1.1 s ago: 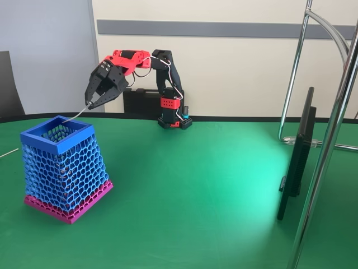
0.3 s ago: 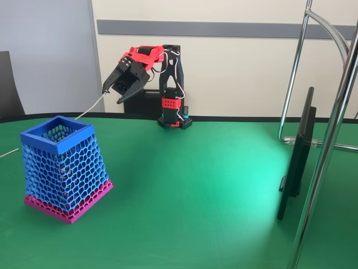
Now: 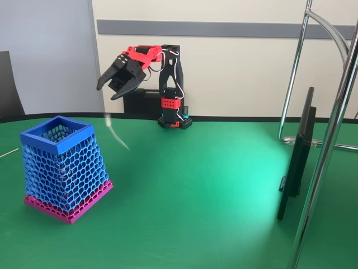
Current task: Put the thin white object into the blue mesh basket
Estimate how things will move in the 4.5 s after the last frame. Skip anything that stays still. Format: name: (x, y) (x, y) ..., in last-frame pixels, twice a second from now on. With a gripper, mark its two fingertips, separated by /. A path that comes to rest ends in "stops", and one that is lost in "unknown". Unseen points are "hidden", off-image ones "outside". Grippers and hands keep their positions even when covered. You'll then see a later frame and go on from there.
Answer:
white candle wick with metal base: (115, 134) (143, 211) stops
black robot gripper: (98, 90)/(111, 99) (100, 88)/(112, 98) (157, 88)/(161, 94) (172, 103)/(173, 104) (175, 115)/(175, 115) (175, 123)/(175, 122) (176, 131)/(176, 130) stops

